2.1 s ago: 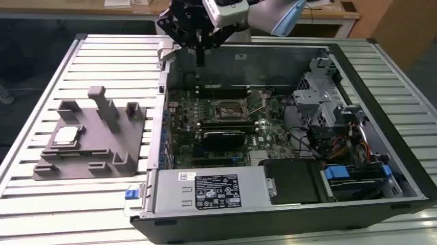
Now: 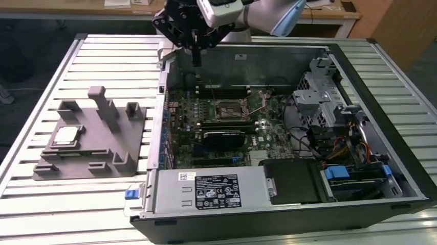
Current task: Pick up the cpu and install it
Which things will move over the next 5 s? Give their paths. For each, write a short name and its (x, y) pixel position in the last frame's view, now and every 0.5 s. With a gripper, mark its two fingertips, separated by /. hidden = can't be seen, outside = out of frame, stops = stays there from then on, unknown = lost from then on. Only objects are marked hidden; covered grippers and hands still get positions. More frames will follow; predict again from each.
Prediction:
gripper: (199, 72)/(199, 72) (196, 72)/(196, 72) (194, 72)/(194, 72) (192, 72)/(192, 72) (189, 72)/(189, 72) (187, 72)/(187, 72) (185, 72)/(185, 72) (183, 72)/(183, 72) (180, 72)/(180, 72) (177, 73)/(176, 72) (173, 73)/(173, 73)

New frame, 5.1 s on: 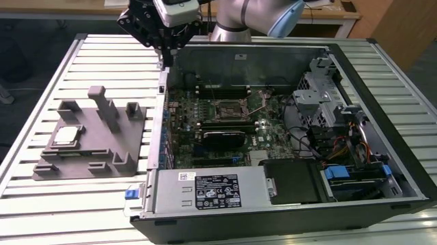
gripper: (173, 73)/(172, 73) (170, 73)/(169, 73) (167, 73)/(167, 73) (164, 73)/(163, 73) (161, 73)/(160, 73) (157, 73)/(157, 73) (153, 73)/(153, 73) (148, 73)/(148, 73) (143, 74)/(142, 74) (138, 74)/(138, 74) (133, 74)/(133, 74)

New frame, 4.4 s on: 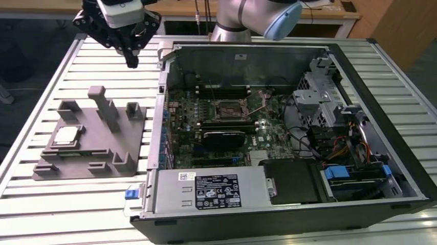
gripper: (139, 74)/(138, 74) (134, 74)/(134, 74) (128, 74)/(128, 74) (124, 74)/(124, 74) (121, 74)/(120, 74) (117, 74)/(117, 74) (114, 75)/(113, 75) (109, 75)/(109, 75) (105, 75)/(105, 75) (102, 75)/(101, 75) (98, 76)/(98, 76)

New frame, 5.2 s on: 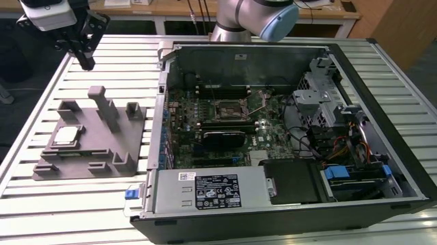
gripper: (97, 76)/(96, 76) (95, 78)/(95, 78) (94, 80)/(94, 80) (92, 81)/(92, 81) (92, 84)/(91, 84) (90, 86)/(89, 86) (87, 88)/(86, 88) (84, 90)/(83, 90) (80, 92)/(80, 92) (78, 94)/(78, 94) (77, 96)/(77, 96)

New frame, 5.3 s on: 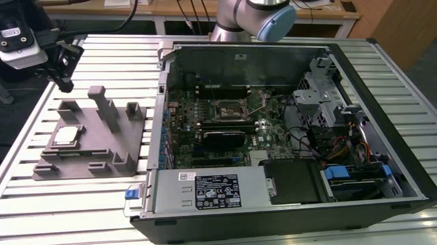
gripper: (76, 97)/(76, 97) (75, 99)/(75, 99) (74, 101)/(74, 101) (74, 102)/(74, 102) (74, 104)/(74, 104) (74, 104)/(74, 104) (73, 104)/(73, 104) (72, 105)/(72, 105) (72, 106)/(72, 106) (72, 108)/(72, 108) (72, 110)/(72, 110)

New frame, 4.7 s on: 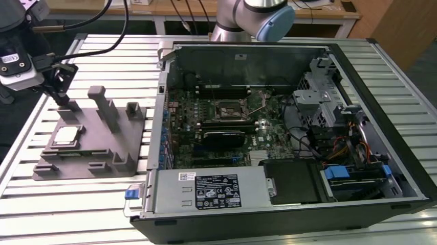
gripper: (72, 109)/(72, 109) (72, 111)/(72, 111) (72, 112)/(72, 112) (72, 114)/(72, 114) (72, 115)/(72, 115) (72, 116)/(71, 116) (72, 118)/(71, 118) (71, 119)/(71, 119) (71, 120)/(71, 120) stops

